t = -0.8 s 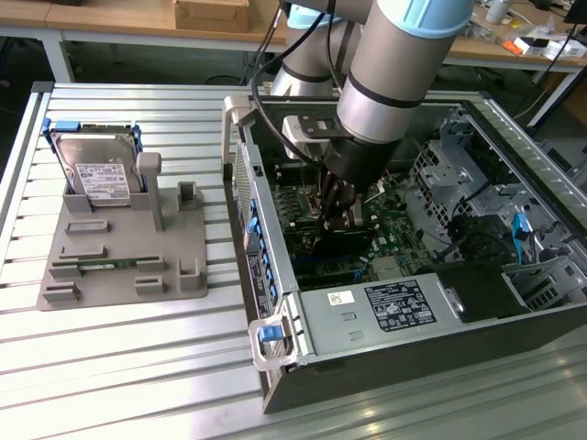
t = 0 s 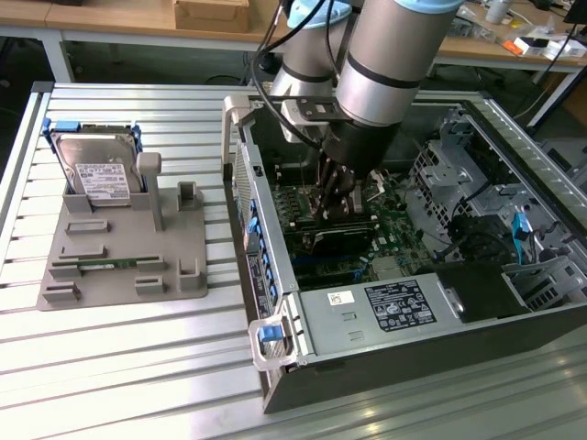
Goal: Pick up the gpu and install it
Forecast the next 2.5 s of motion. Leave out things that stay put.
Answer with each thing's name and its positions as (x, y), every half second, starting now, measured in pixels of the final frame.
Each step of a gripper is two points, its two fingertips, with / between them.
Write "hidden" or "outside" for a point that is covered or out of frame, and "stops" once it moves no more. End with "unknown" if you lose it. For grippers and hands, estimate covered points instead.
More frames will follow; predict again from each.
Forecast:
gripper: (322, 223)/(323, 225) (319, 228)/(320, 229) (318, 230)/(319, 232) (317, 235)/(318, 236) (324, 224)/(325, 226) (345, 217)/(346, 218)

